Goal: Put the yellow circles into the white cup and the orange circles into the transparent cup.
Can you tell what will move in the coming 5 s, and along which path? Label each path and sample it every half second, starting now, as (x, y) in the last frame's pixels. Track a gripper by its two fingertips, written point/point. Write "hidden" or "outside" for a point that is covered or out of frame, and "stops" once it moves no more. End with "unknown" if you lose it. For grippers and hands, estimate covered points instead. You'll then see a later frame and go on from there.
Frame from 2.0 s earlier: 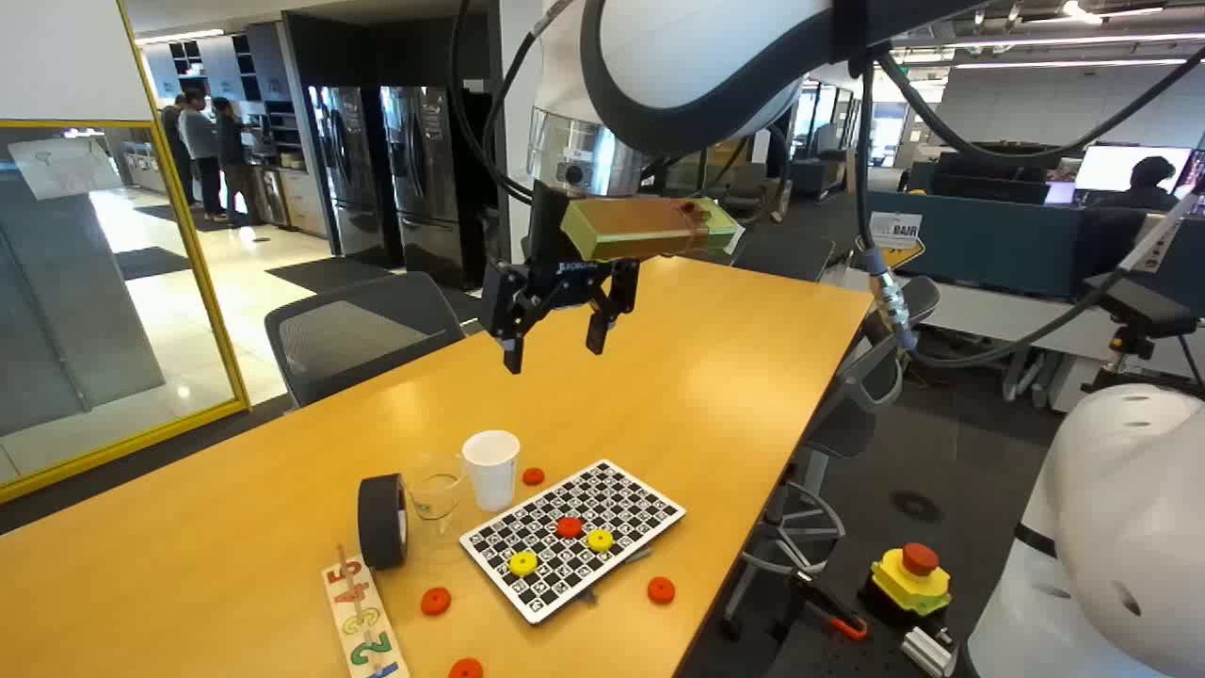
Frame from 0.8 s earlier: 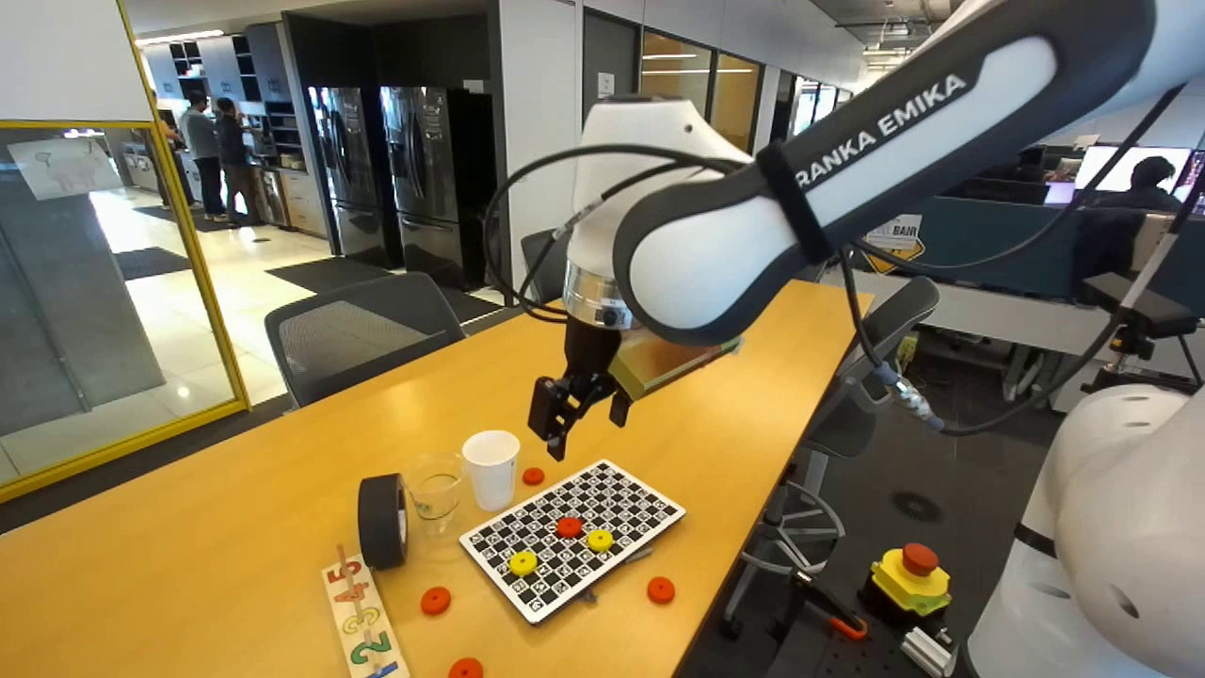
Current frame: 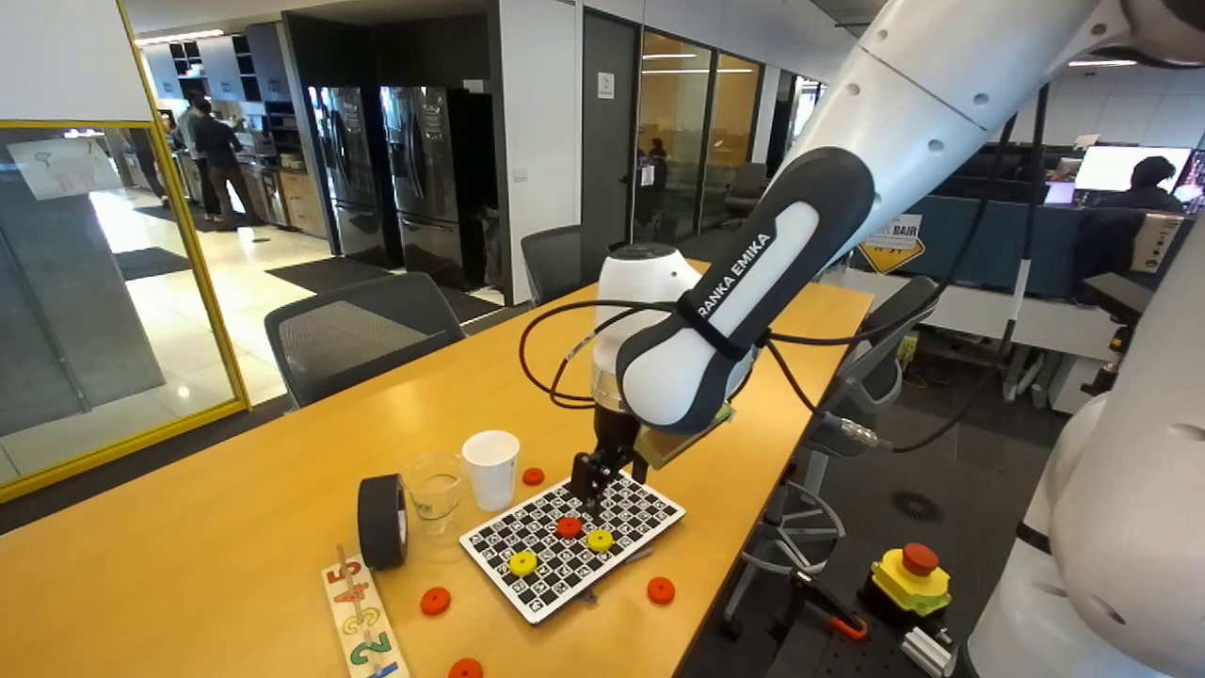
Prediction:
yellow ring disc: (599, 541) (599, 541) (599, 541) (599, 541) (596, 523) (593, 502) (577, 474) (521, 429) hidden hidden hidden
gripper: (636, 480)/(593, 512) (627, 503)/(588, 534) (622, 518)/(582, 550) (620, 524)/(581, 555) (617, 529)/(592, 548) (614, 524)/(596, 538) (584, 460)/(566, 471) (531, 421)/(513, 432) (500, 431)/(481, 442) (507, 433)/(479, 451) (511, 404)/(486, 433)

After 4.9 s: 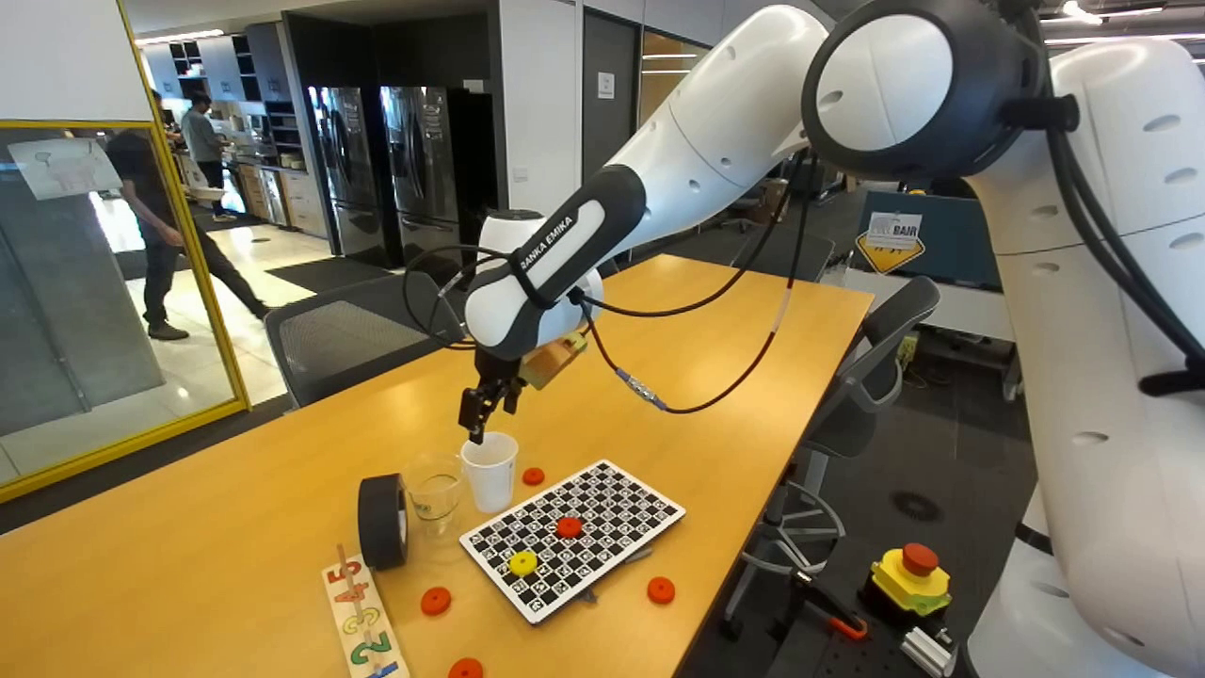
orange ring disc: (533, 476) (533, 476) (533, 476) (533, 476) (533, 476) (533, 476) (533, 476) (533, 476) (533, 475) (532, 470) (530, 433)
gripper: (509, 412)/(479, 440) (529, 394)/(522, 426) (534, 413)/(543, 444) (531, 435)/(543, 467) (530, 446)/(542, 478) (528, 448)/(539, 480) (530, 448)/(540, 480) (530, 451)/(540, 483) (528, 454)/(538, 484) (528, 461)/(533, 476) (533, 435)/(534, 450)

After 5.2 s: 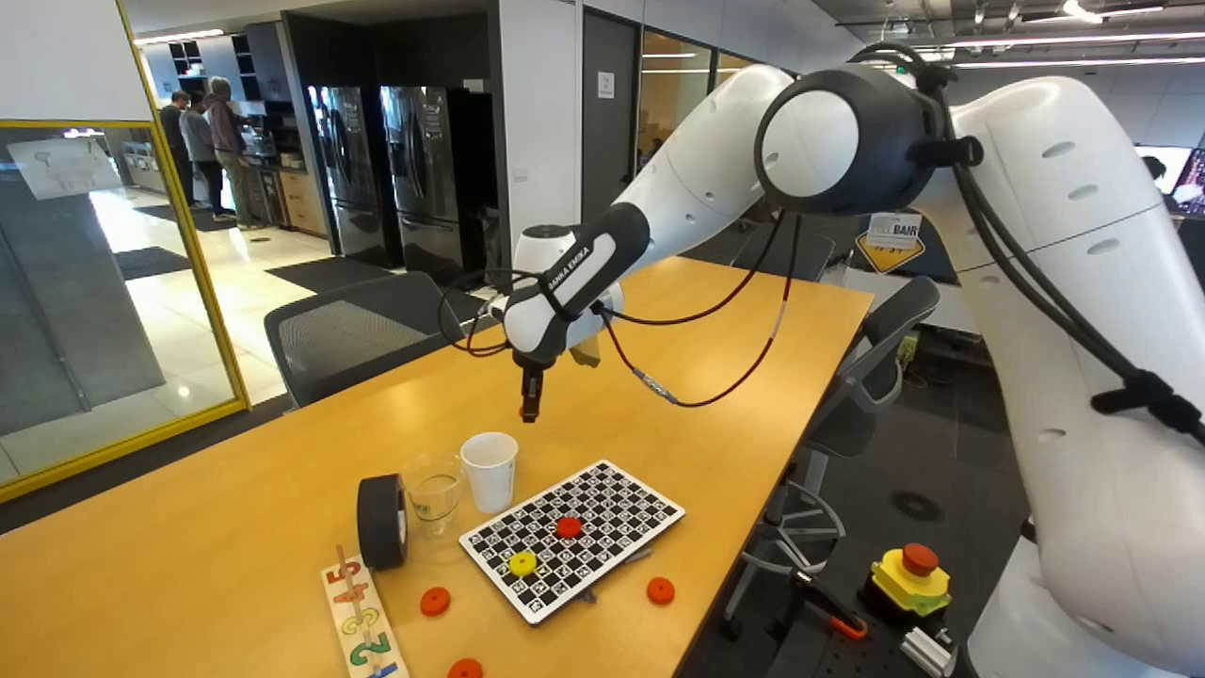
orange ring disc: (529, 412) (480, 400) (438, 431) (428, 450) (437, 496) (441, 519) (437, 525) (437, 525) (437, 525) hidden hidden
gripper: (531, 407)/(531, 422) (482, 388)/(481, 404) (436, 423)/(437, 441) (430, 441)/(431, 459) (434, 449)/(436, 470) (435, 438)/(437, 478) (431, 469)/(431, 514) (443, 512)/(444, 566) (456, 542)/(457, 597) (448, 557)/(449, 612) (438, 565)/(437, 619)

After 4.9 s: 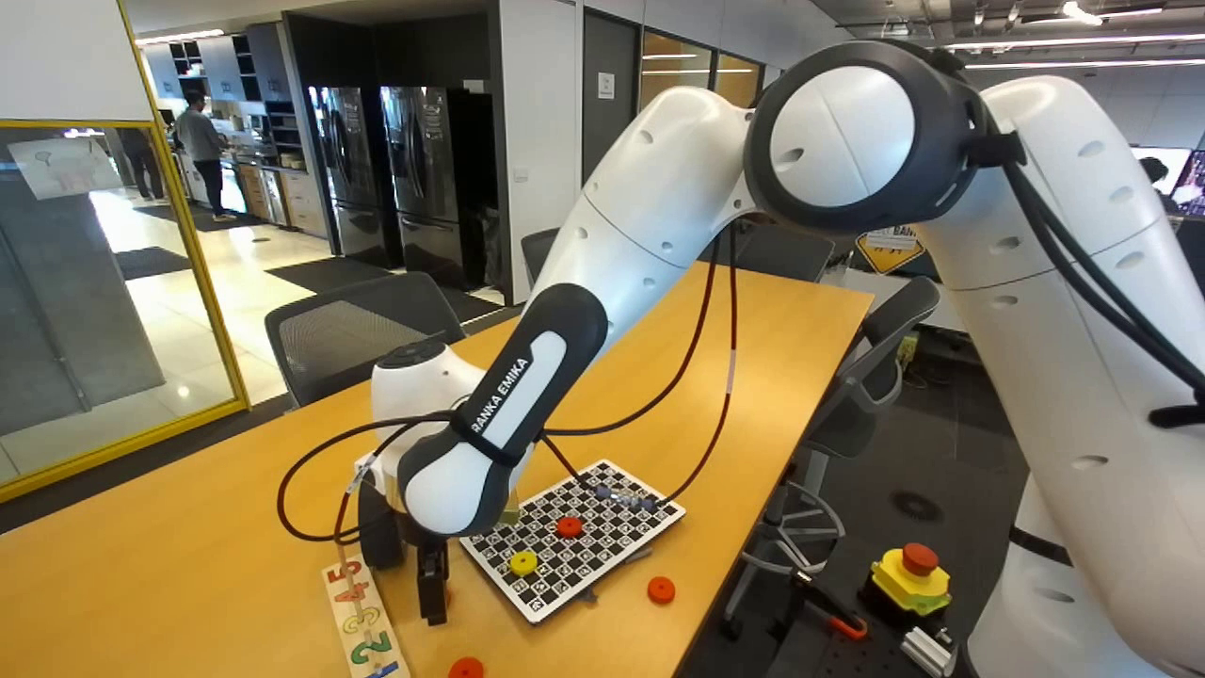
orange ring disc: (435, 601) (435, 600) (435, 595) (428, 566) (420, 537) (416, 508) (425, 477) (434, 469) (441, 504) stops
gripper: (439, 564)/(439, 618) (436, 567)/(434, 621) (435, 580)/(433, 610) (434, 588)/(431, 613) (416, 562)/(413, 588) (414, 491)/(410, 515) (428, 450)/(425, 470) (431, 450)/(429, 469) (432, 445)/(430, 475) (437, 451)/(432, 495) (447, 509)/(442, 566)

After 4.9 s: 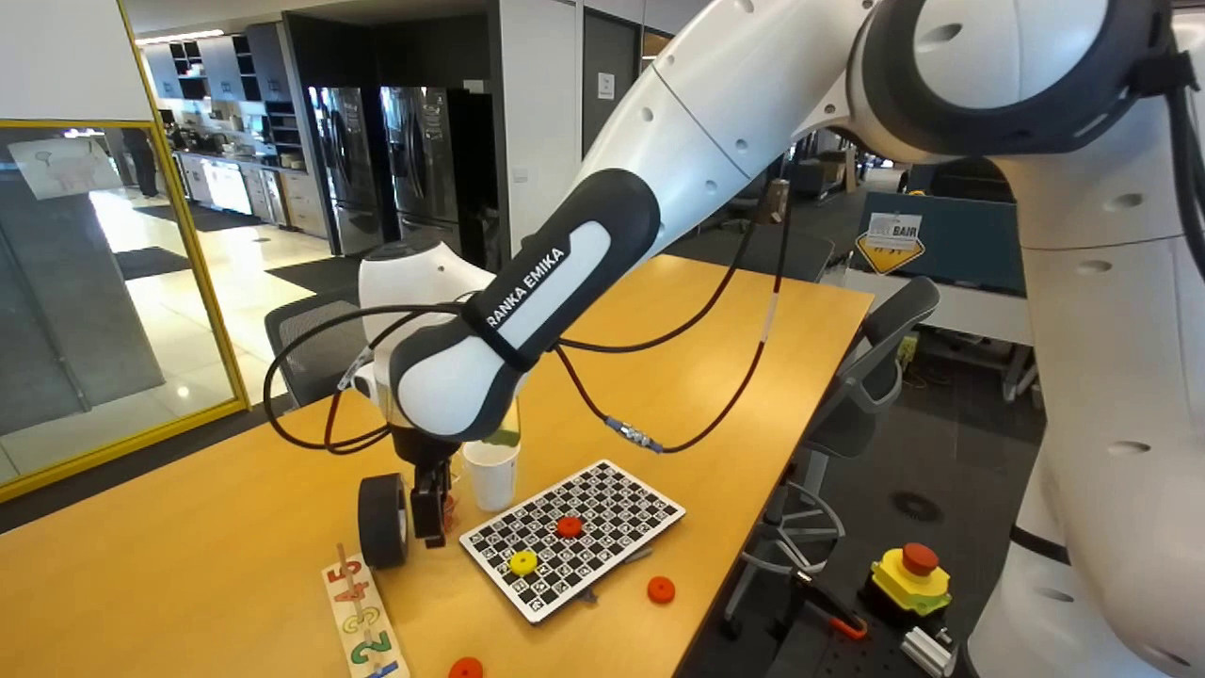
orange ring disc: (465, 672) (465, 672) (465, 672) (465, 672) (465, 672) (465, 672) (455, 620) (444, 564) (435, 513) (436, 487) (437, 461)
gripper: (442, 490)/(437, 542) (458, 565)/(453, 633) (472, 604)/outside (475, 627)/outside (469, 635)/outside (466, 642)/outside (463, 652)/outside (458, 591)/(454, 621) (436, 493)/(430, 519) (434, 450)/(428, 472) (440, 444)/(434, 464)

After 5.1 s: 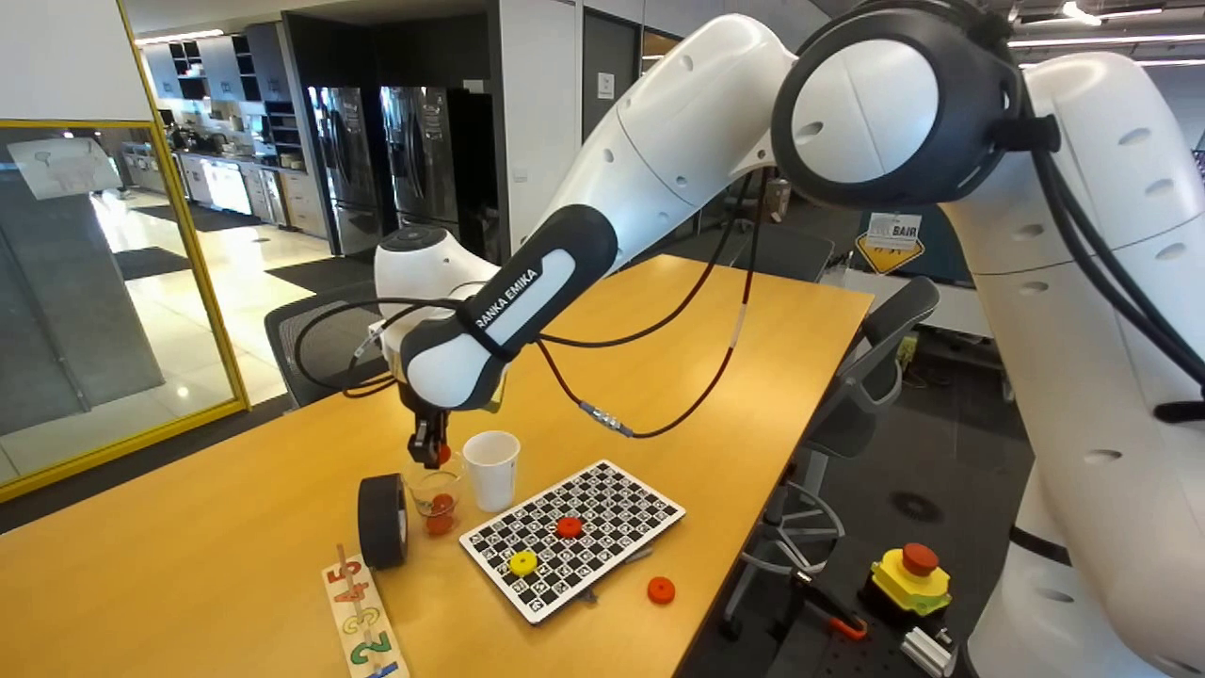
orange ring disc: (437, 454) (433, 473) (433, 508) stops
yellow ring disc: (523, 563) (523, 563) (523, 563) (523, 563) (523, 563) (523, 563) (523, 563) (523, 563) (523, 563) (530, 553) (533, 535)
gripper: (439, 444)/(434, 465) (434, 449)/(427, 474) (439, 437)/(423, 481) (465, 470)/(437, 518) (511, 508)/(476, 555) (534, 524)/(494, 567) (536, 538)/(494, 577) (538, 542)/(495, 579) (540, 546)/(498, 580) (536, 547)/(516, 562) (539, 518)/(519, 534)

